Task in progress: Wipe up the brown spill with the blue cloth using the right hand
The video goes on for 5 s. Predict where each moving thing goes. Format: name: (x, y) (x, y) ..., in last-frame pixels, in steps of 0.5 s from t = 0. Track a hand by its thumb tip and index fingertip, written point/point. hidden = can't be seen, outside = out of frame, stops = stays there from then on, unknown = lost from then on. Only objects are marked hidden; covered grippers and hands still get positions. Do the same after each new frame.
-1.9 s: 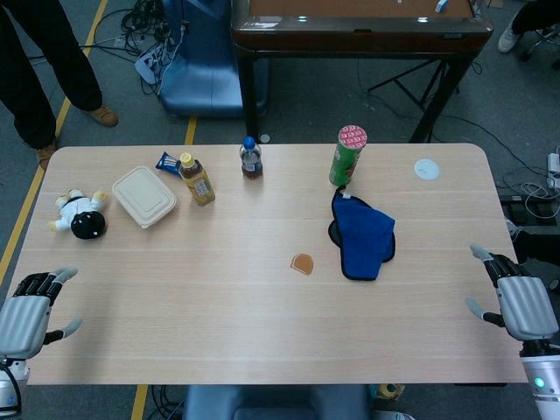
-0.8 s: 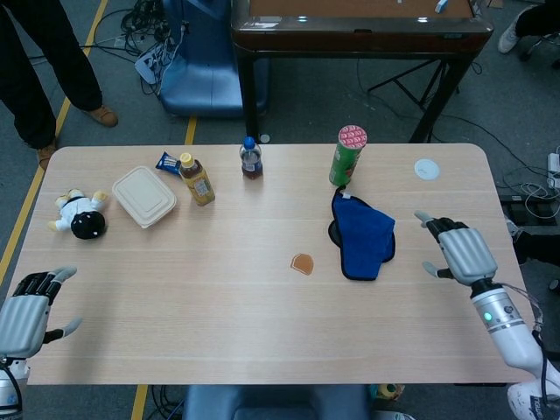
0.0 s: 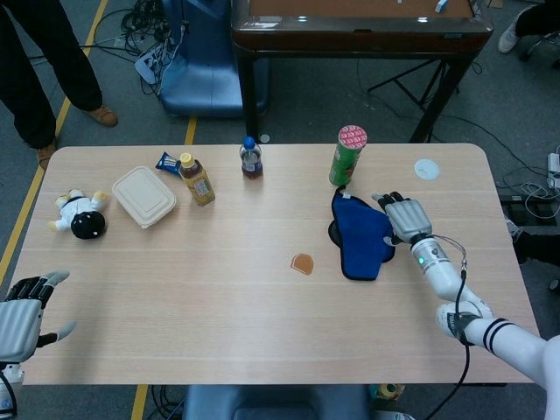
blue cloth: (362, 234) (362, 234) (367, 243) (354, 231) (307, 236) (285, 252) (283, 264) (294, 268) (296, 258) (288, 271) (307, 264)
left robot hand: (75, 323)/(69, 273) (74, 323)/(68, 273) (72, 324)/(66, 274) (74, 325)/(68, 274) (69, 326)/(62, 277) (66, 329)/(59, 280) (67, 329)/(60, 280) stops
right robot hand: (384, 238)/(372, 196) (369, 241)/(358, 203) (367, 229)/(360, 214) (361, 217)/(354, 203) (310, 221)/(304, 208) (285, 235)/(278, 223) (279, 249)/(273, 238) (290, 255)/(283, 246) (292, 244)/(286, 232) (284, 258)/(278, 248) (304, 252)/(298, 242)

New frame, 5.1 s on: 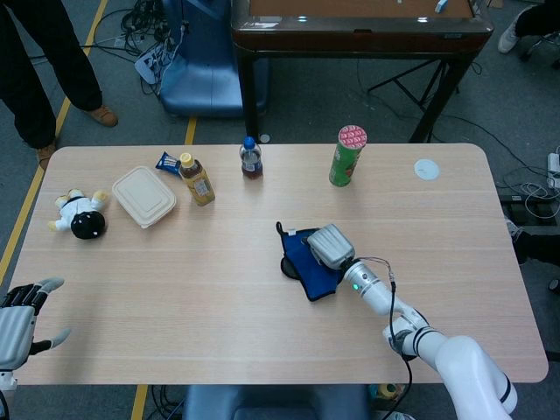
blue cloth: (312, 262) (313, 234) (288, 244) (290, 265) (302, 271) (313, 263) (296, 269) (289, 278) (308, 259) (306, 238) (325, 231)
right robot hand: (310, 250)/(304, 240) (313, 220)/(307, 207) (287, 233)/(281, 221) (284, 255)/(279, 246) (300, 264)/(295, 253) (313, 255)/(308, 243) (294, 261)/(288, 250) (287, 270)/(281, 261) (310, 247)/(305, 236) (314, 222)/(309, 210) (334, 216)/(329, 203)

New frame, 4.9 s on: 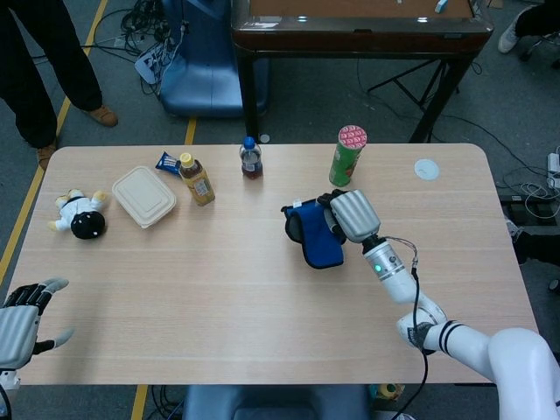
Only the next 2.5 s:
blue cloth: (318, 230) (353, 234) (361, 226) (356, 221) stops
left robot hand: (74, 330)/(68, 281) (80, 330)/(76, 282) (79, 331)/(75, 283) (75, 331)/(71, 283) (74, 328)/(71, 279) (83, 323)/(80, 275)
right robot hand: (327, 215)/(322, 201) (362, 221)/(358, 208) (370, 212)/(366, 199) (365, 214)/(362, 178) (390, 221)/(382, 185) (473, 262)/(475, 220)

